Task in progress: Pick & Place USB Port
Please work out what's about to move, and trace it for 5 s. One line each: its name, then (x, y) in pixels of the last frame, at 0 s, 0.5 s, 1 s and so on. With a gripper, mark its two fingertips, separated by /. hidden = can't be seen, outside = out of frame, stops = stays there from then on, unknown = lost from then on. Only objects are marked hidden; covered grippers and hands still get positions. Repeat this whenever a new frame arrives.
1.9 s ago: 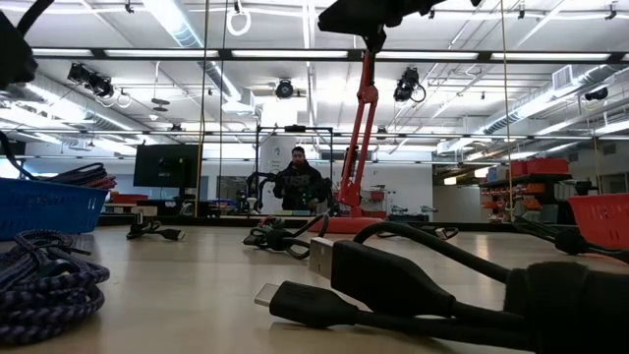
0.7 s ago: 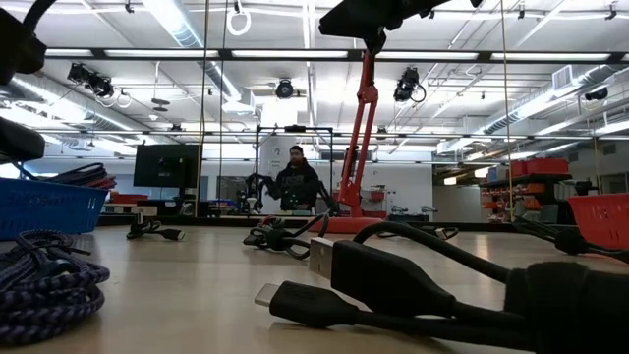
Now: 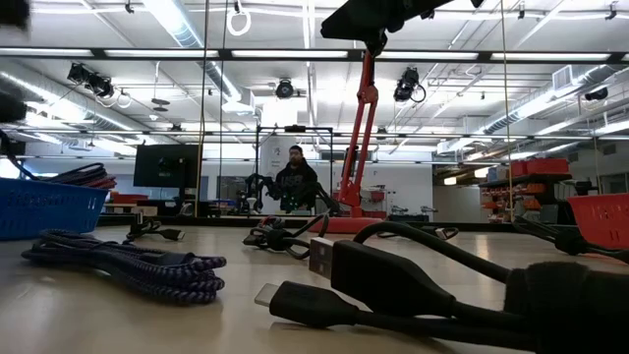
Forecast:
green braided cable: hidden (75, 78) (51, 128) (54, 141) (53, 145) (52, 153) (59, 172) stops
robot's left gripper: outside (35, 82)/(35, 82) (30, 134)/(30, 134) (54, 142)/(55, 142) (39, 146)/(40, 146) (34, 156)/(37, 156) (22, 154)/(37, 157) (90, 99)/(99, 98) (178, 48)/(156, 35) (140, 145)/(96, 136) (136, 183)/(90, 177)
robot's right gripper: (323, 28)/(323, 33) (326, 33)/(325, 38) (331, 42)/(330, 46) (335, 48)/(334, 52) (339, 54)/(337, 57) stops

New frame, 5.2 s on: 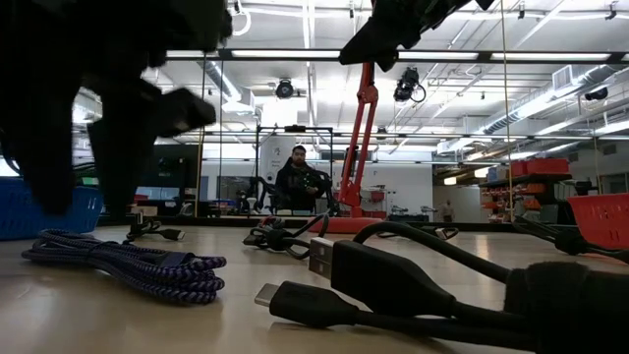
purple braided cable: (125, 265) (139, 261) (149, 227) (162, 62) (78, 92) (68, 137) (64, 144) (61, 160) (61, 171) (62, 172) (74, 176)
robot's left gripper: (111, 223)/(57, 222) (116, 271)/(83, 278) (126, 228)/(124, 228) (150, 52)/(150, 52) (60, 102)/(61, 102) (54, 138)/(55, 138) (43, 149)/(44, 149) (25, 171)/(26, 171) (7, 179)/(13, 182) (8, 159)/(28, 165) (78, 100)/(95, 102)
robot's right gripper: (342, 57)/(340, 61) (342, 56)/(341, 61) (344, 59)/(342, 63) (347, 64)/(345, 67) (347, 67)/(345, 69) (349, 69)/(347, 72) (350, 73)/(348, 75) stops

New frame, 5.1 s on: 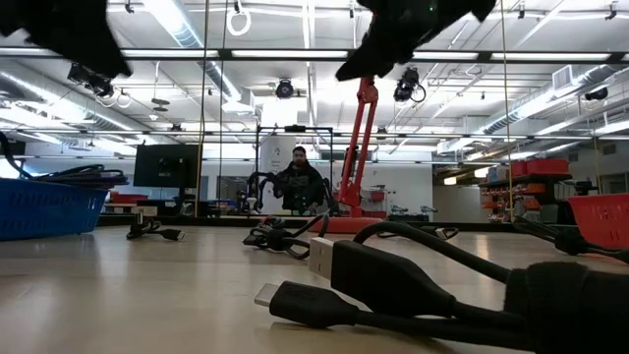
small black cable: (154, 230) (154, 230) (154, 230) (154, 230) (154, 230) (150, 231) (194, 187) (276, 95) hidden hidden hidden
robot's left gripper: (118, 73)/(132, 72) (160, 105)/(153, 115) (168, 153)/(150, 160) (151, 190)/(126, 194) (152, 209)/(128, 213) (146, 237)/(124, 240) (216, 193)/(214, 193) (271, 69)/(271, 69) outside outside outside
robot's right gripper: (338, 78)/(337, 80) (313, 103)/(313, 107) (303, 70)/(302, 76) (303, 67)/(302, 73) (302, 65)/(301, 71) (302, 66)/(301, 72) (300, 66)/(300, 71) (336, 23)/(336, 28) (327, 3)/(328, 8) outside outside

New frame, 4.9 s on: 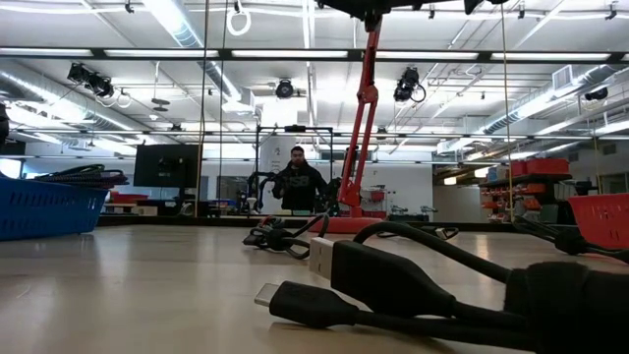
small black cable: hidden hidden hidden (366, 43) (493, 68) (588, 115) (615, 147) (619, 148) hidden hidden hidden
robot's left gripper: outside outside outside (306, 8)/(311, 3) (265, 55)/(267, 53) (256, 56)/(256, 53) (255, 49)/(254, 44) (253, 52)/(251, 47) (254, 69)/(257, 67) (263, 162)/(273, 158) (268, 194)/(281, 188)
robot's right gripper: outside outside (323, 23)/(323, 23) (373, 63)/(373, 63) (523, 92)/(523, 92) outside outside outside outside (462, 41)/(464, 48) (447, 36)/(448, 41)

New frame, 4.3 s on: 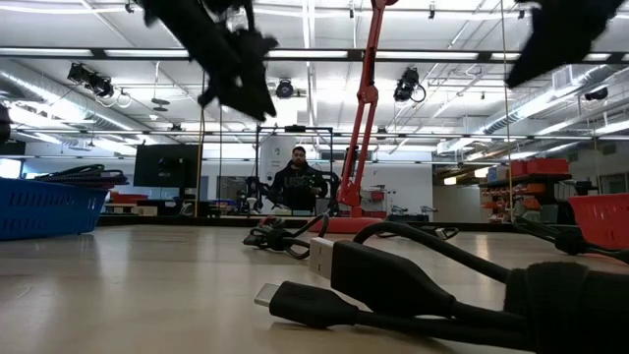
black cable with red strap: (267, 228) (267, 228) (267, 228) (273, 214) (284, 192) (299, 107) hidden hidden (360, 1) (363, 1) (377, 5)
robot's left gripper: (265, 122)/(274, 118) (260, 190)/(273, 185) (267, 196)/(280, 190) (258, 224)/(278, 217) (257, 243)/(267, 241) (301, 109)/(308, 102) outside outside outside outside outside
robot's right gripper: (504, 82)/(507, 87) (451, 26)/(451, 32) (444, 39)/(444, 43) (442, 35)/(442, 39) (443, 35)/(442, 39) (425, 23)/(425, 28) outside outside outside outside outside

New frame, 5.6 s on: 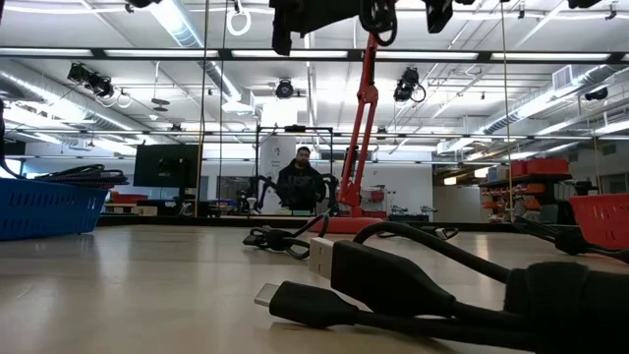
black cable with red strap: (378, 15) (468, 54) (568, 119) (596, 135) (610, 150) (614, 190) (615, 212) stops
black cable with black strap: (572, 241) (572, 241) (572, 241) (572, 241) (572, 241) (572, 241) (572, 241) (572, 241) (572, 241) (572, 241) (564, 206)
robot's left gripper: (372, 3)/outside outside (251, 0)/outside (223, 11)/outside (219, 8)/outside (212, 0)/outside outside outside (208, 9)/outside stops
robot's right gripper: outside (463, 36)/(463, 36) (549, 104)/(549, 104) (601, 129)/(601, 129) outside outside (606, 140)/(605, 146) (567, 155)/(563, 161) (534, 196)/(533, 198) (529, 238)/(528, 233) (524, 239)/(524, 239)

